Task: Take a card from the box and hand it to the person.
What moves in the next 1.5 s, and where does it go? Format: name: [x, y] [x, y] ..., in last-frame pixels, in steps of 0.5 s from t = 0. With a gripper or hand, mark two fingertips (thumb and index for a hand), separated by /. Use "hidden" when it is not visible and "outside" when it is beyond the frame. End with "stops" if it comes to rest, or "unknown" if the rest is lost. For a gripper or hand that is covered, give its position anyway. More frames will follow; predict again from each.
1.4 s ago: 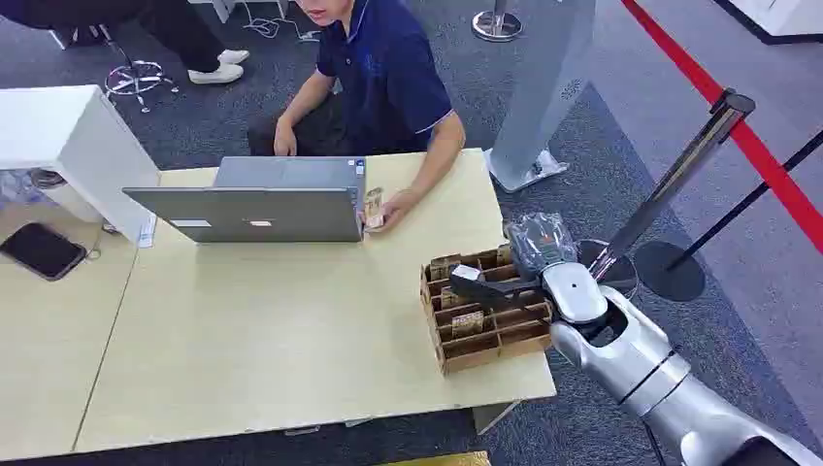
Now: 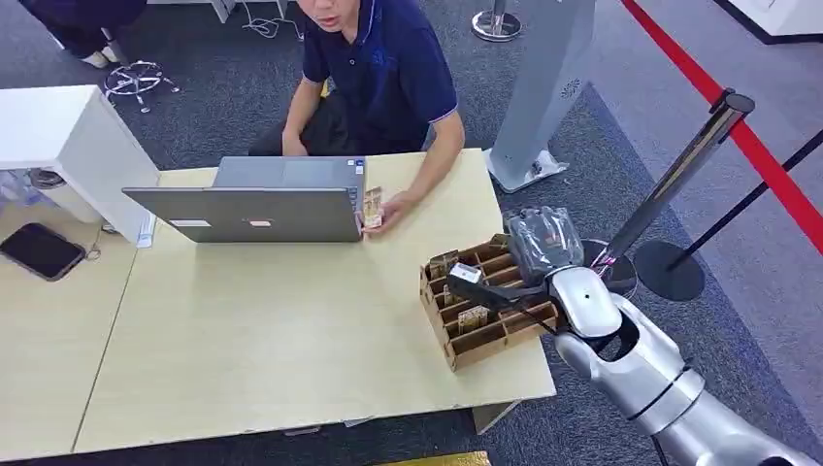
thin wooden card: [507, 245] [496, 213] [463, 207] [447, 215]
patterned wooden card: [373, 207] [415, 219] [449, 240] [462, 255]
robot gripper: [509, 246]/[516, 237] [498, 216]/[503, 204] [473, 210]/[479, 199] [453, 216]/[458, 205]
human hand on the right: [378, 212]/[361, 230] [427, 221]/[402, 228] [455, 238]/[435, 248] [464, 251]/[453, 263]

